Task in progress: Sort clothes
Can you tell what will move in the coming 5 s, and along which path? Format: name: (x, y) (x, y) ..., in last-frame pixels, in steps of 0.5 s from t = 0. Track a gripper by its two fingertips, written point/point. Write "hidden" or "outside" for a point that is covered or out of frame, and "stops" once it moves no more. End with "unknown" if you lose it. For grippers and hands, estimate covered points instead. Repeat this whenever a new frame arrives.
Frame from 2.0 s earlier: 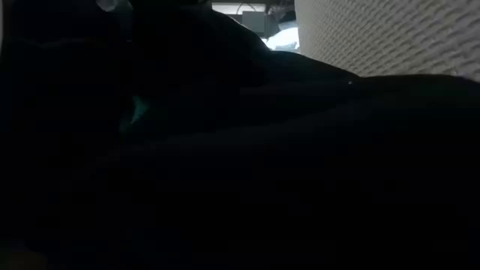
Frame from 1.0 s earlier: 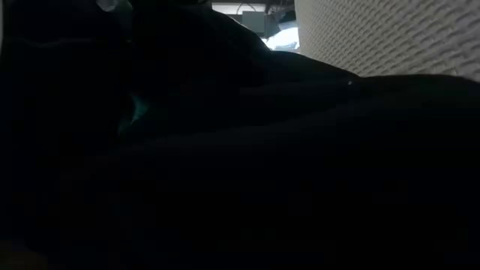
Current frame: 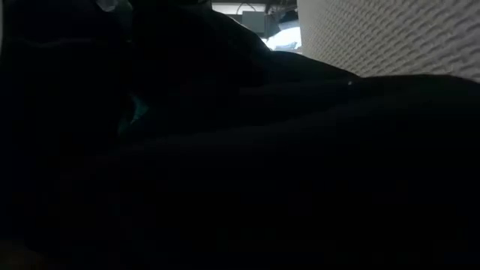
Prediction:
black robot gripper: outside outside outside outside (206, 30)/(221, 30) (210, 60)/(225, 60) (213, 63)/(222, 63) (199, 34)/(205, 34) outside outside outside

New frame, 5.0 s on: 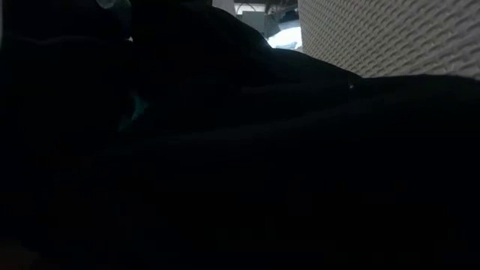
beige garment: (214, 13) (240, 15) hidden hidden hidden hidden hidden hidden hidden hidden hidden
black robot gripper: outside outside outside (217, 38)/(240, 38) (203, 44)/(222, 44) (193, 39)/(211, 39) (195, 46)/(213, 46) (199, 56)/(217, 56) (199, 55)/(216, 55) (199, 53)/(214, 53) (200, 58)/(215, 58)

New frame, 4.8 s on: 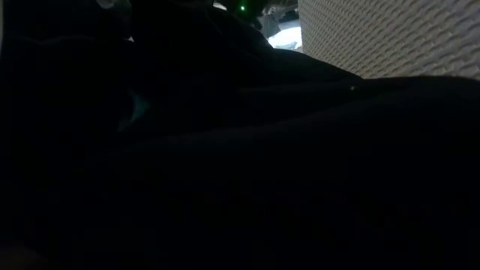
black garment: (266, 154) (266, 154) (266, 154) (266, 154) (266, 154) (267, 154) (268, 157) (268, 151) (261, 132) (255, 113) (211, 68)
black robot gripper: (201, 59)/(216, 59) (199, 56)/(214, 56) (187, 38)/(206, 38) (173, 22)/(195, 22) (187, 39)/(209, 39) (202, 55)/(221, 55) (215, 64)/(225, 64) (216, 64)/(223, 64) outside outside outside

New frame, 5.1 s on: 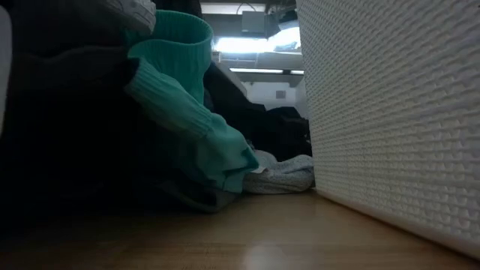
black garment: (197, 56) (184, 26) (197, 32) (199, 50) (201, 68) hidden hidden hidden hidden hidden hidden
black robot gripper: outside outside outside outside (204, 8)/(211, 40) (198, 8)/(209, 24) outside (208, 4)/(212, 7) (230, 76)/(239, 83) (231, 120)/(245, 125) (240, 115)/(245, 116)

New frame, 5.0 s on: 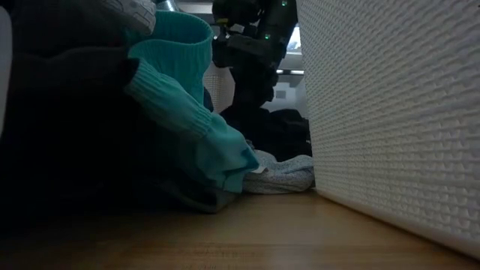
black garment: (267, 132) (258, 120) (237, 84) (217, 47) (224, 41) (222, 55) (221, 81) (218, 90) hidden hidden hidden
black robot gripper: (240, 115)/(245, 116) (241, 95)/(247, 97) outside outside outside (209, 9)/(218, 14) (202, 24)/(222, 38) (193, 29)/(212, 39) (196, 27)/(212, 34) (184, 28)/(200, 34) (162, 36)/(181, 42)

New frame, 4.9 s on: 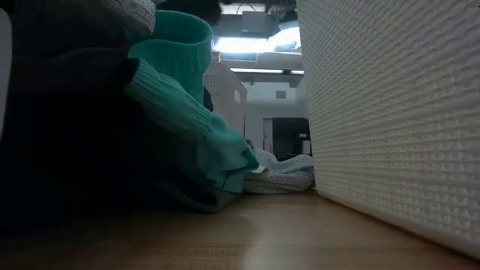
black robot gripper: (165, 36)/(184, 41) (150, 38)/(169, 43) (154, 52)/(165, 56) outside outside outside outside outside outside outside outside

